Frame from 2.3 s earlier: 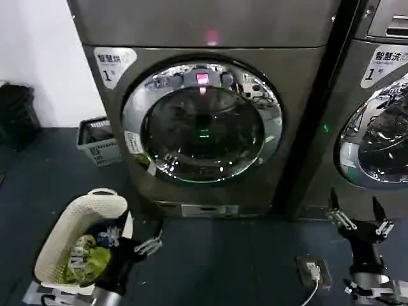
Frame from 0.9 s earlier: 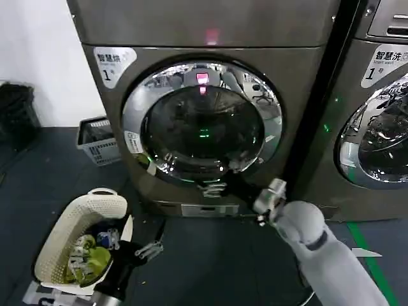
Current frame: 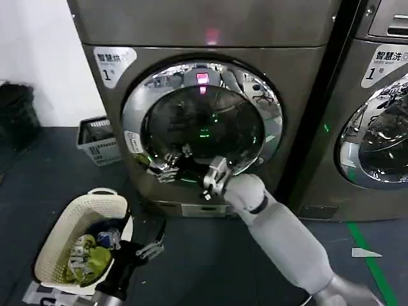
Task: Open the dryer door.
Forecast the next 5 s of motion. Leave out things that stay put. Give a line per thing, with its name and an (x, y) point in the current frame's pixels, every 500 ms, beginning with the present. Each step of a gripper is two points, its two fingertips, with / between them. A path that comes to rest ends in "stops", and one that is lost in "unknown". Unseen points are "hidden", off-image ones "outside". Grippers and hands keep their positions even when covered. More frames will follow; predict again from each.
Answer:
round glass dryer door with chrome rim: (202, 122) (202, 122) (202, 122) (202, 122) (201, 123) (198, 126) (194, 129) (192, 133) (190, 138) (188, 143) (188, 151)
left gripper: (130, 210)/(166, 219) (130, 210)/(165, 219) (131, 210)/(166, 219) (134, 210)/(169, 219) (136, 211)/(170, 220) (129, 211)/(163, 220) (117, 210)/(150, 218) (94, 204)/(128, 211) (69, 196)/(103, 203) (51, 186)/(84, 191) (48, 173)/(80, 176)
right gripper: (138, 163)/(169, 140) (130, 163)/(157, 138) (123, 162)/(150, 136) (120, 158)/(145, 133) (115, 157)/(141, 132) (109, 166)/(136, 138) (105, 178)/(131, 147) (105, 190)/(129, 157) (106, 202)/(128, 167) (110, 217)/(130, 178) (120, 239)/(135, 193)

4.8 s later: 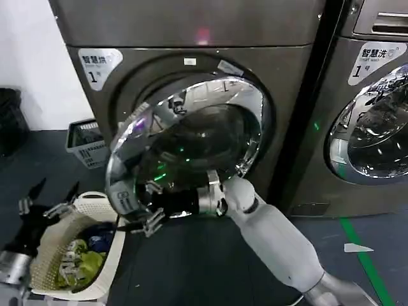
round glass dryer door with chrome rim: (187, 147) (189, 157) (200, 164) (202, 163) (205, 166) (213, 174) (229, 188) (262, 200) (300, 205) (323, 204) (339, 201)
left gripper: (46, 178)/(78, 181) (52, 164)/(82, 168) (79, 154)/(105, 163) (106, 161)/(128, 179) (130, 168)/(148, 193) (151, 174)/(168, 204) (180, 182)/(197, 213) (212, 194)/(226, 226) (242, 199)/(258, 233) (269, 202)/(286, 236) (293, 206)/(313, 240)
right gripper: (114, 229)/(133, 187) (128, 253)/(138, 203) (150, 268)/(152, 213) (176, 247)/(173, 202) (212, 222)/(209, 185) (267, 193)/(273, 159) (338, 181)/(351, 148) outside outside outside outside

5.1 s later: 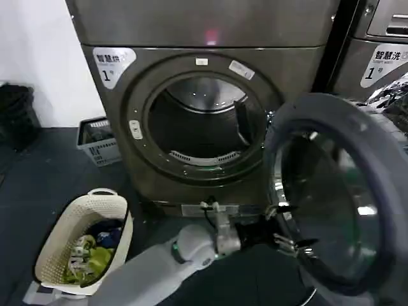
round glass dryer door with chrome rim: (342, 201) (353, 185) (358, 171) (360, 164) stops
left gripper: (298, 207)/(319, 240) (315, 194)/(340, 224) (322, 184)/(349, 210) (321, 178)/(348, 202) (322, 171)/(348, 195) (305, 163)/(331, 189) (279, 157)/(304, 186) (213, 174)/(230, 204) (142, 190)/(149, 221) (102, 205)/(99, 237) (83, 219)/(76, 251)

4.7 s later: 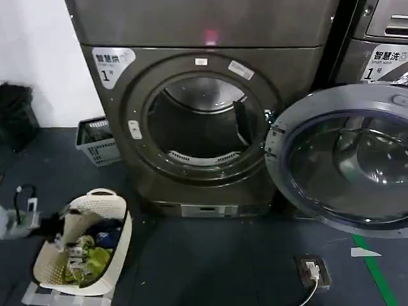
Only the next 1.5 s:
left gripper: (93, 212)/(87, 245) (76, 223)/(69, 255) (64, 230)/(57, 261) (62, 231)/(54, 262)

